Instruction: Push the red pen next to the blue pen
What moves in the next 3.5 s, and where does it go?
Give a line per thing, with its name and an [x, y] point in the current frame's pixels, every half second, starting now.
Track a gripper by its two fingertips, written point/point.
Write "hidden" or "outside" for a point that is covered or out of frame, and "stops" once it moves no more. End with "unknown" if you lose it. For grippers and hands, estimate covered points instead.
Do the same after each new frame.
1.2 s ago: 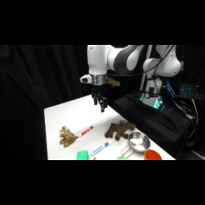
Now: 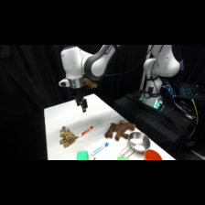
red pen: [86, 132] [86, 132] [86, 132] [86, 132] [87, 133] [91, 137] [97, 146] [101, 153]
blue pen: [100, 149] [100, 149] [100, 149] [100, 149] [100, 149] [100, 149] [101, 151] [103, 155]
gripper: [78, 106]/[84, 112] [77, 112]/[82, 118] [77, 117]/[82, 123] [79, 120]/[85, 126] [81, 123]/[87, 130] [84, 128]/[91, 135] [92, 135]/[101, 143] [99, 141]/[111, 150]

